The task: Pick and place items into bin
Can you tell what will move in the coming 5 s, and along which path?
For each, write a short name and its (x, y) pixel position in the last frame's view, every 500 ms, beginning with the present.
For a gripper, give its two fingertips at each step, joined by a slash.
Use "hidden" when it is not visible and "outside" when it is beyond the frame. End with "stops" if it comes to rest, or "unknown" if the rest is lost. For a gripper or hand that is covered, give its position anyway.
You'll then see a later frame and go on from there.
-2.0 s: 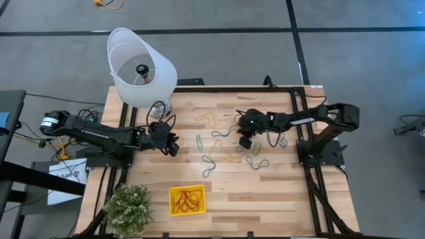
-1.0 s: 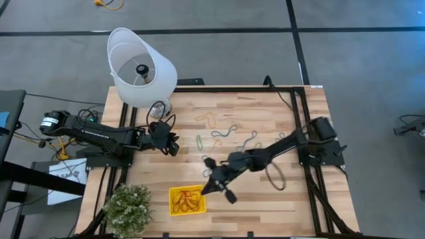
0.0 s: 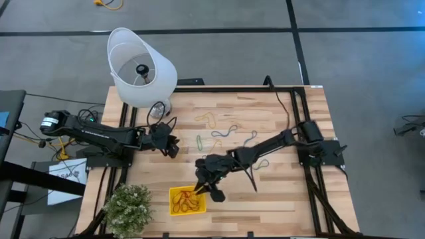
robot's left gripper: (177, 138)/(179, 140) (174, 139)/(177, 140) (178, 137)/(181, 138) (178, 136)/(182, 136) (176, 135)/(179, 135) (179, 130)/(182, 132) (170, 125)/(173, 127) stops
robot's right gripper: (196, 193)/(194, 190) (215, 146)/(214, 143) (219, 121)/(219, 118) (219, 119)/(219, 116) (219, 119)/(219, 116) (217, 140)/(217, 137) (226, 149)/(226, 146) (229, 151)/(229, 149) (230, 155)/(230, 152) (228, 153)/(229, 151) (227, 158)/(228, 156)

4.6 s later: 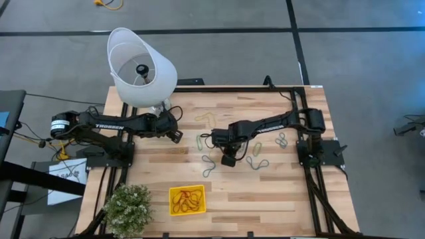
yellow rubber band: (220, 151) (220, 151) (220, 151) hidden (197, 202) (192, 200) (189, 199) stops
robot's right gripper: (228, 153)/(229, 150) (227, 157)/(228, 155) (228, 156)/(228, 154) (222, 158)/(222, 158) (202, 186)/(201, 186) (190, 193)/(190, 193) (191, 197)/(191, 195) (202, 169)/(201, 165) (216, 109)/(216, 106) (209, 117)/(210, 115) (212, 116)/(213, 114)

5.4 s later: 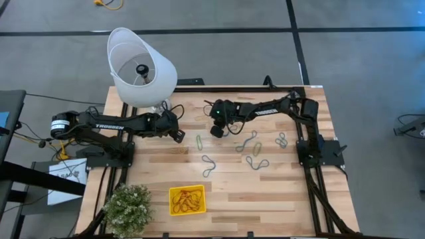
yellow rubber band: (207, 119) (207, 119) (207, 119) (204, 142) (200, 171) (196, 194) (190, 197) (186, 198) stops
robot's right gripper: (215, 122)/(216, 119) (212, 120)/(214, 118) (214, 122)/(215, 120) (212, 123)/(212, 123) (203, 147)/(203, 147) (199, 192)/(199, 192) (196, 194)/(196, 194) (191, 195)/(191, 195) (192, 195)/(191, 193) (197, 180)/(196, 175) (218, 137)/(218, 132)

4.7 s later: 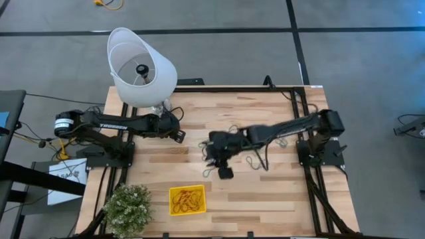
yellow rubber band: (180, 147) (180, 147) (180, 147) (180, 147) (180, 147) (180, 147) (183, 149) (188, 170) (190, 193) (191, 200) (190, 201)
robot's left gripper: (174, 129)/(177, 130) (173, 131)/(177, 133) (177, 130)/(181, 131) (181, 132)/(185, 133) (182, 131)/(186, 132) (181, 131)/(181, 131) (187, 130)/(187, 130) (188, 164)/(188, 164) (191, 187)/(191, 187) (194, 195)/(194, 195) (192, 195)/(192, 195)
robot's right gripper: (207, 166)/(206, 161) (221, 118)/(222, 114) (220, 116)/(220, 112) (218, 119)/(219, 115) (218, 120)/(219, 116) (218, 120)/(219, 116) (220, 121)/(220, 117) (223, 123)/(223, 119) stops

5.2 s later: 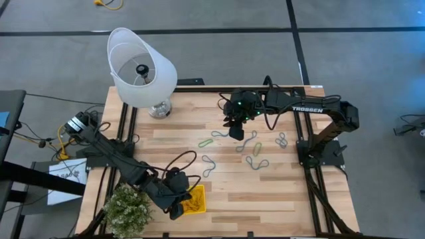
blue rubber band: (282, 140) (282, 140) (282, 140) (282, 140) (282, 140) hidden hidden hidden hidden (240, 149) (221, 165)
green rubber band: (257, 149) (257, 149) (257, 149) (257, 149) (257, 149) (257, 149) (257, 149) (257, 149) (257, 149) hidden (248, 147)
robot's left gripper: (191, 197)/(191, 197) (191, 193)/(191, 194) (192, 177)/(193, 180) (185, 145)/(187, 149) (198, 140)/(199, 143) (200, 134)/(200, 138) (198, 136)/(199, 140) (198, 141)/(199, 145) (198, 142)/(199, 145) (198, 142)/(199, 145) (197, 132)/(198, 135)
robot's right gripper: (224, 126)/(225, 121) (224, 126)/(225, 121) (234, 124)/(234, 120) (255, 128)/(256, 124) (263, 143)/(264, 139) (280, 146)/(282, 143) (280, 148)/(282, 145) (283, 147)/(285, 144) (280, 144)/(281, 143) (257, 146)/(257, 146) (222, 164)/(222, 164)

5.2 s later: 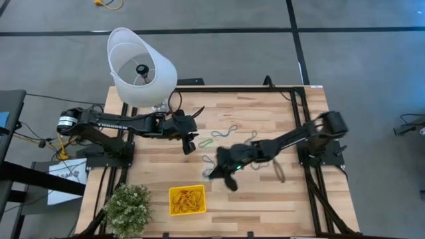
blue rubber band: (208, 176) (203, 188) (199, 198) stops
blue rubber band: (209, 166) (209, 166) (209, 166) (209, 166) (209, 166) (209, 166) (209, 166) (209, 166) (208, 171) (203, 183) (197, 195)
robot's left gripper: (197, 131)/(198, 134) (196, 130)/(197, 134) (196, 130)/(197, 134) (195, 132)/(196, 135) (199, 147)/(199, 151) (212, 159)/(212, 163) (215, 163)/(215, 166) (215, 163)/(215, 166) (211, 170)/(211, 170) (195, 191)/(195, 191) (196, 195)/(196, 195)
robot's right gripper: (209, 177)/(209, 177) (196, 195)/(196, 195) (201, 191)/(200, 188) (218, 163)/(217, 160) (241, 127)/(242, 124) (246, 135)/(247, 133) (242, 136)/(243, 133) stops

